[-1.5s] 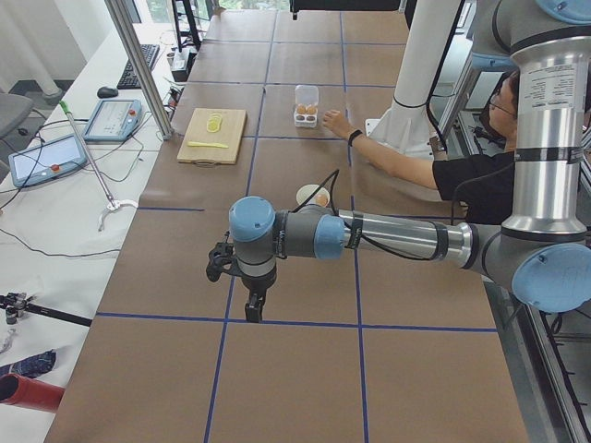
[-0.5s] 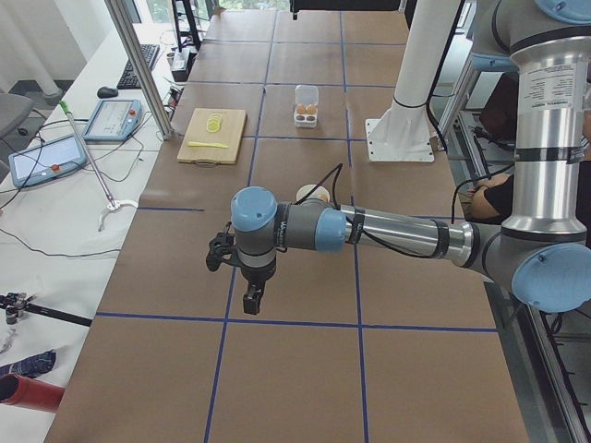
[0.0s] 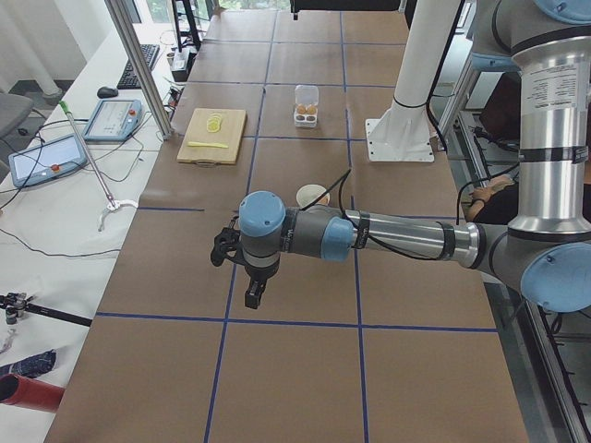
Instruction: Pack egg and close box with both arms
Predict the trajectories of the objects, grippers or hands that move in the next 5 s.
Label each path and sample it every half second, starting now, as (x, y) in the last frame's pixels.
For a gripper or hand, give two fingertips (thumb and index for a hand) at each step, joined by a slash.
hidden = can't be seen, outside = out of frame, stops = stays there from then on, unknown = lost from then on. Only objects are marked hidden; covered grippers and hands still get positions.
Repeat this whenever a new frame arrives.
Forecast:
human hand: (477, 189)/(470, 194) (485, 186)/(478, 190) (493, 182)/(486, 186) (496, 180)/(489, 185) (485, 185)/(478, 190) (477, 188)/(470, 193) stops
robot's left gripper: (256, 303)/(267, 272) (258, 265)/(276, 240) (279, 221)/(302, 207) (296, 198)/(317, 189) (307, 200)/(325, 193) (308, 200)/(325, 193) (310, 203)/(325, 196) (311, 205)/(326, 198) (311, 206)/(325, 199) stops

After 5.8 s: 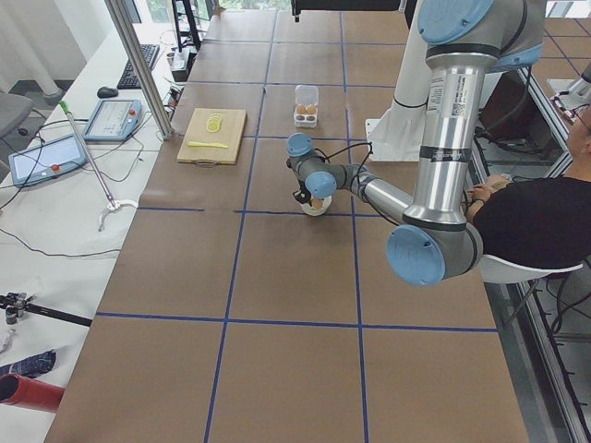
brown egg: (317, 202) (310, 178) (303, 154) (299, 132) (306, 119) (311, 112) (311, 113) (311, 114) (311, 115) (311, 116) hidden
robot's left gripper: (311, 204)/(321, 199) (302, 192)/(313, 187) (288, 164)/(297, 159) (293, 136)/(300, 129) (304, 117)/(309, 109) (306, 111)/(310, 103) (306, 113)/(311, 105) (306, 114)/(310, 106) (304, 115)/(310, 104) (299, 117)/(305, 105) (272, 139)/(280, 128)

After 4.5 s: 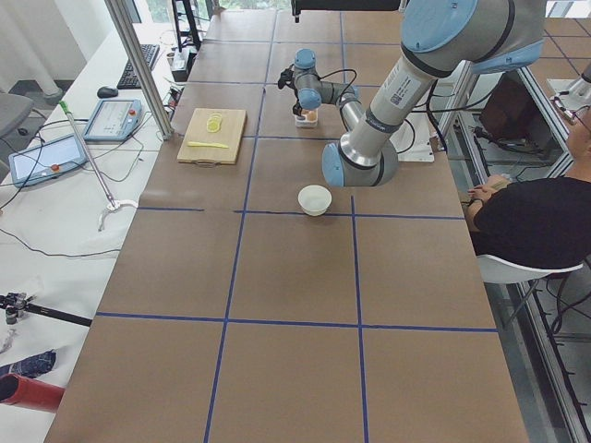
human hand: (476, 186)/(468, 191) (476, 186)/(467, 191) (476, 186)/(467, 191) (489, 183)/(481, 190) (477, 186)/(468, 191) stops
robot's left gripper: (298, 117)/(305, 106) (271, 141)/(278, 130) (234, 182)/(247, 170) (215, 246)/(232, 225) (247, 296)/(257, 265) (258, 308)/(266, 277) (279, 319)/(288, 287) (274, 319)/(286, 288) (269, 321)/(281, 290) stops

